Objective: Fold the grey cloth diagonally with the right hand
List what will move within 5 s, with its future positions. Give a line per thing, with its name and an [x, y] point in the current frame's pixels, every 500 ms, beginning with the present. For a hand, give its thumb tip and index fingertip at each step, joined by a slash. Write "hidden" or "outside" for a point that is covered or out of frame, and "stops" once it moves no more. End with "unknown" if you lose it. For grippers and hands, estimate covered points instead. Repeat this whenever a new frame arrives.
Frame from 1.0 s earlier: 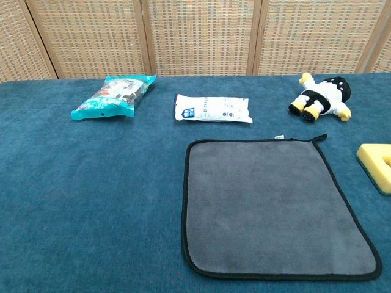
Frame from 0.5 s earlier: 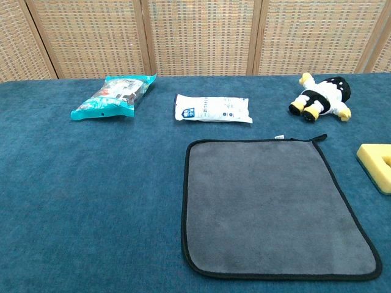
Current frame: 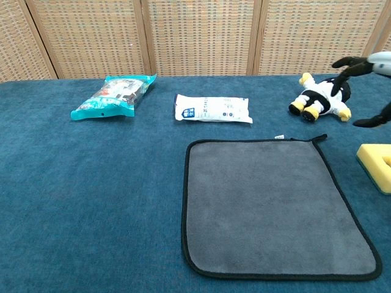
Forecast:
grey and green cloth: [269, 211] [269, 211] [269, 211] [269, 211] [269, 211] [269, 210] [269, 211] [271, 215] [273, 220] [274, 228] [276, 233]
five-fingered robot hand: [354, 124]/[332, 95] [291, 124]/[281, 107] [275, 142]/[266, 128] [276, 148]/[268, 139] [275, 150]/[271, 142] [275, 150]/[273, 142] [277, 154]/[275, 146] [282, 173]/[271, 155] [287, 185]/[276, 169] [300, 206]/[289, 192] [315, 226]/[303, 213]

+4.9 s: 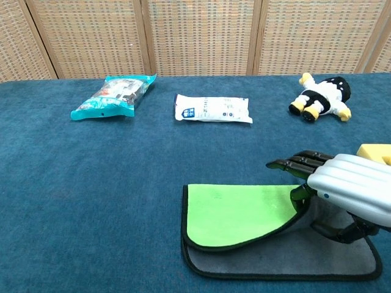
five-fingered robot hand: [312, 225]/[301, 212] [326, 230]/[312, 219] [324, 235]/[311, 224] [341, 262]/[286, 209] [349, 254]/[283, 193] [338, 233]/[287, 195] [332, 219]/[308, 204] [342, 220]/[339, 215] [359, 245]/[352, 238] [369, 262]/[359, 251] [372, 267]/[341, 251]

